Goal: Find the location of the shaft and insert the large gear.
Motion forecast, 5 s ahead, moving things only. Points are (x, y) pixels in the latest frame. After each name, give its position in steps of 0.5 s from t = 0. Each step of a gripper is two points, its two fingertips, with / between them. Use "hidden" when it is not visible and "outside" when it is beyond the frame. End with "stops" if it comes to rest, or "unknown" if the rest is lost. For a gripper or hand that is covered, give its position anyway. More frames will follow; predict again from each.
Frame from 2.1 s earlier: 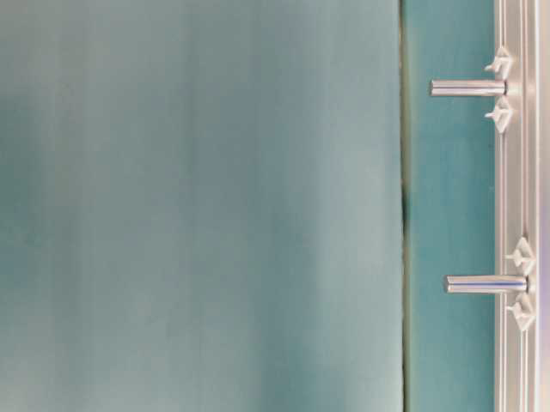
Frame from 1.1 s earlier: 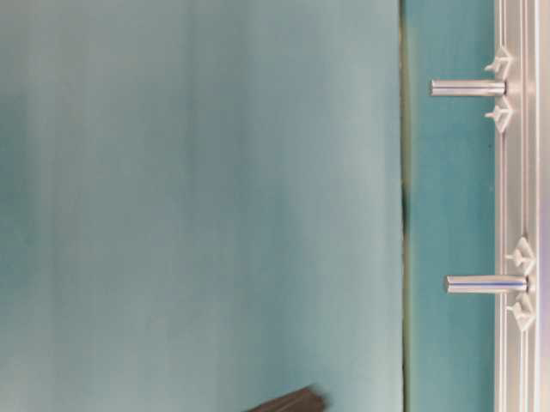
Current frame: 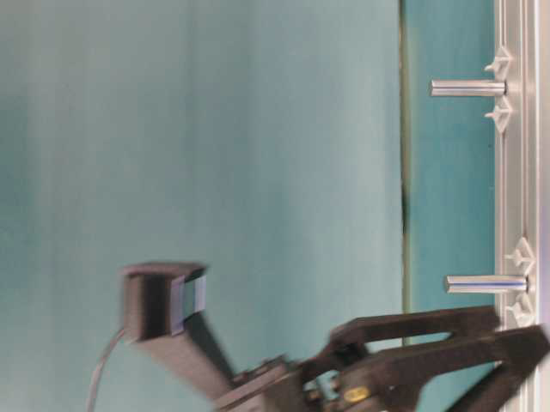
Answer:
large blue gear: hidden hidden hidden hidden hidden hidden hidden hidden hidden (481, 202) (415, 149)
robot's left gripper: (466, 283)/(519, 303) (538, 272)/outside outside outside outside outside outside outside (499, 223)/outside (391, 169)/(430, 174) (311, 121)/(345, 123)

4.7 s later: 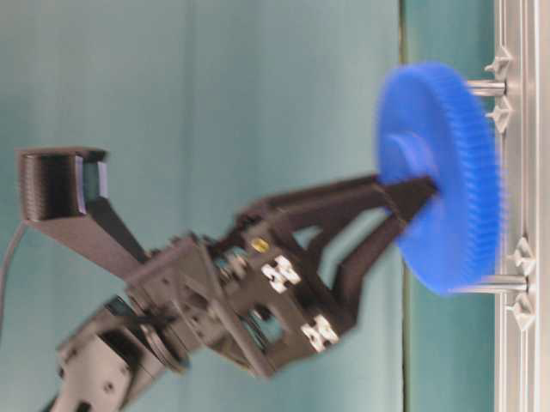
large blue gear: (440, 178) (400, 131) (432, 89) (433, 86) (433, 83) (435, 84) (433, 85) (433, 86) (433, 85) (434, 85) (430, 87)
robot's left gripper: (352, 148)/(387, 150) (324, 104)/(362, 101) (358, 72)/(399, 60) (366, 61)/(408, 46) (361, 64)/(401, 47) (363, 61)/(402, 43) (374, 78)/(411, 60) (383, 74)/(416, 50) (390, 77)/(420, 41) (393, 74)/(423, 37) (386, 98)/(413, 65)

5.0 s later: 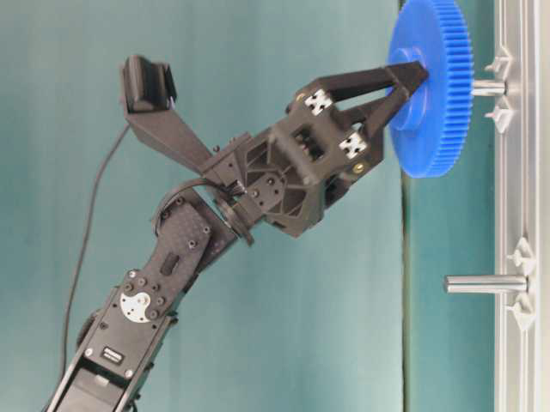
large blue gear: (430, 87) (432, 86) (434, 86) (488, 87) stops
robot's left gripper: (385, 99)/(413, 65) (380, 101)/(406, 67) (374, 81)/(402, 40) (372, 72)/(399, 29) (365, 82)/(390, 42) (317, 116)/(332, 83) (255, 169)/(253, 146) (220, 228)/(204, 220) (195, 295)/(172, 306) (186, 327)/(162, 347) (186, 346)/(161, 371)

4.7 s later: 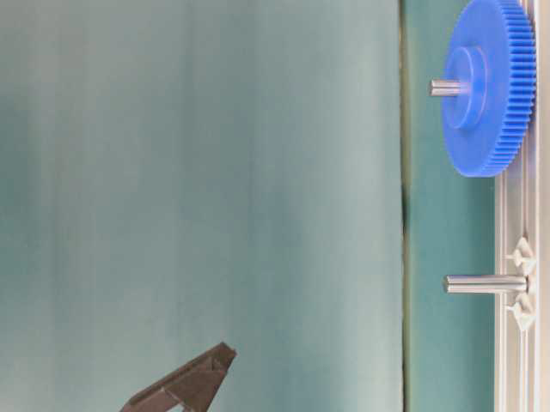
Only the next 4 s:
robot's left gripper: (184, 336)/(159, 358) (185, 350)/(161, 377) (183, 358)/(157, 386) (187, 365)/(163, 395) (178, 383)/outside (177, 388)/outside (178, 389)/outside (178, 397)/outside (177, 401)/outside

